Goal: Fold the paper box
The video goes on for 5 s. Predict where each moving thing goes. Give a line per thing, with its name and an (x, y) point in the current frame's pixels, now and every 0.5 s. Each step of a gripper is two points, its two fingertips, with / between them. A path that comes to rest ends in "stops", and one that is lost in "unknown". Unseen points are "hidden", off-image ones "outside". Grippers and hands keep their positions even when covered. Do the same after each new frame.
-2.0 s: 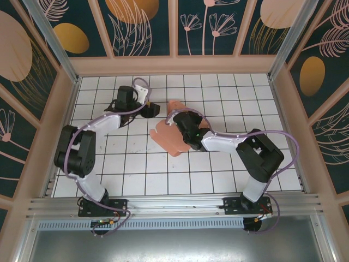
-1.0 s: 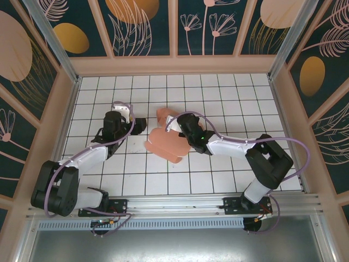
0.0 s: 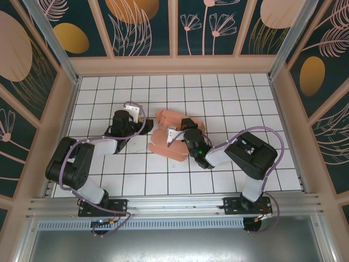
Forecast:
salmon-pink paper box: (176, 135) (175, 135) (175, 135) (175, 136) (175, 136) (175, 135) (174, 135) (177, 139) (179, 142) (179, 145) (178, 145)
robot's left gripper: (140, 117)/(151, 120) (151, 119)/(159, 124) (158, 119)/(165, 123) (162, 121)/(167, 125) (163, 121)/(167, 124) (164, 120)/(165, 120) (165, 120)/(165, 120) (166, 122)/(166, 122) (167, 128)/(167, 128) (168, 129)/(169, 129) (168, 128)/(171, 130)
robot's right gripper: (185, 118)/(185, 118) (184, 118)/(184, 118) (184, 118)/(184, 117) (184, 117)/(184, 117) (185, 117)/(185, 117) (186, 117)/(186, 117) (182, 121)/(185, 115) (180, 102)/(191, 97) (175, 110)/(184, 110) (174, 120)/(181, 120) (173, 121)/(180, 120)

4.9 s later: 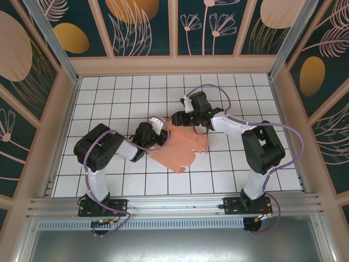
salmon-pink paper box: (179, 145) (177, 146) (178, 147) (178, 146) (178, 147) (178, 147) (180, 142) (186, 129) (191, 117) (188, 112) (187, 111)
robot's left gripper: (168, 129)/(170, 130) (172, 125)/(173, 126) (171, 127)/(173, 129) (172, 131)/(172, 131) (171, 130)/(174, 131) (174, 127)/(174, 127) (171, 126)/(172, 126) (174, 117)/(174, 117) (180, 106)/(180, 106) stops
robot's right gripper: (173, 120)/(180, 120) (172, 123)/(179, 122) (174, 125)/(181, 124) (173, 124)/(180, 124) (174, 125)/(181, 125) (174, 125)/(181, 125) (178, 119)/(187, 119) (210, 108)/(218, 111) (214, 111)/(217, 115) (201, 104)/(203, 107) (198, 104)/(201, 108)

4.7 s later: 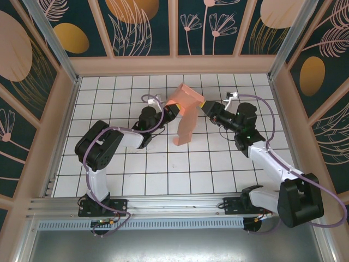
robot's left gripper: (179, 106)/(179, 106) (179, 107)/(179, 107) (179, 108)/(180, 108) (180, 110)/(180, 110) (181, 111)/(181, 110) (181, 111)/(182, 111) (181, 112)/(181, 112) (181, 114)/(181, 113) stops
robot's right gripper: (200, 104)/(202, 107) (200, 104)/(204, 108) (206, 97)/(211, 101) (210, 94)/(215, 98) (212, 107)/(216, 110) (199, 105)/(202, 108) (201, 105)/(204, 109) (209, 104)/(211, 108) (202, 104)/(203, 106) (200, 105)/(201, 106) (200, 108)/(201, 110)

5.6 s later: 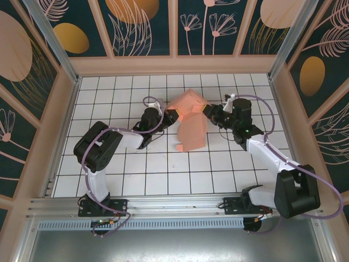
salmon-pink paper box: (190, 118) (186, 119) (179, 120) (179, 119) (179, 120) (179, 123) (179, 124) (179, 123) (179, 123) (180, 123) (183, 125)
robot's left gripper: (177, 113)/(178, 112) (171, 112)/(171, 112) (162, 110)/(163, 110) (161, 111)/(162, 111) (161, 111)/(161, 110) (160, 114)/(161, 114) (160, 114)/(161, 114) (160, 114)/(160, 114) (160, 114)/(160, 114) (161, 115)/(161, 115) (166, 117)/(166, 117)
robot's right gripper: (203, 109)/(204, 110) (209, 97)/(218, 102) (172, 90)/(184, 91) (182, 91)/(195, 94) (179, 82)/(191, 83) (167, 90)/(180, 89) (170, 100)/(181, 100) (175, 102)/(177, 102) (175, 101)/(177, 101) (175, 101)/(184, 101) (199, 94)/(207, 93)

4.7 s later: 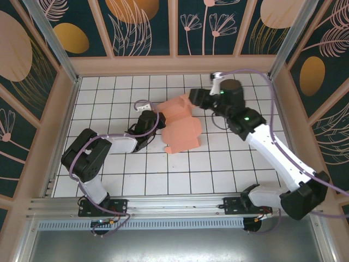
salmon-pink paper box: (180, 123) (184, 126) stops
robot's left gripper: (162, 116)/(162, 116) (168, 116)/(168, 116) (170, 113)/(170, 113) (169, 114)/(170, 114) (170, 116)/(170, 115) (171, 115)/(171, 115) (170, 117)/(171, 117) (171, 117)/(172, 117) (172, 117)/(172, 116) stops
robot's right gripper: (190, 92)/(200, 92) (193, 101)/(199, 100) (186, 113)/(191, 110) (186, 111)/(190, 108) (186, 107)/(191, 103) (189, 104)/(192, 101) (191, 104)/(193, 102) (195, 102)/(195, 102) (197, 103)/(198, 103) (195, 104)/(200, 101) (185, 101)/(205, 93)

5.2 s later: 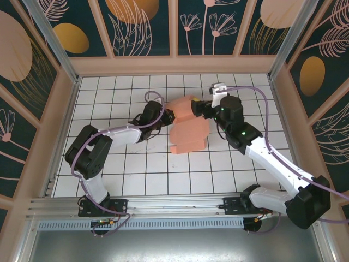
salmon-pink paper box: (187, 124) (179, 131) (171, 137) (162, 144) (161, 145) (161, 143) (165, 135) (179, 118) stops
robot's left gripper: (172, 115)/(173, 115) (157, 126)/(158, 126) (151, 136)/(152, 136) (148, 131)/(157, 136) (133, 108)/(153, 110) (105, 124)/(126, 117) (111, 122)/(131, 116) (118, 117)/(138, 112) (121, 122)/(140, 116) (122, 123)/(141, 117) (134, 110)/(153, 108)
robot's right gripper: (195, 99)/(214, 95) (199, 106)/(217, 104) (196, 111)/(213, 108) (195, 114)/(211, 111) (188, 120)/(203, 116) (164, 127)/(178, 119) (180, 121)/(195, 117) (202, 129)/(218, 128) (198, 118)/(207, 115) (196, 126)/(202, 125) (194, 121)/(207, 120)

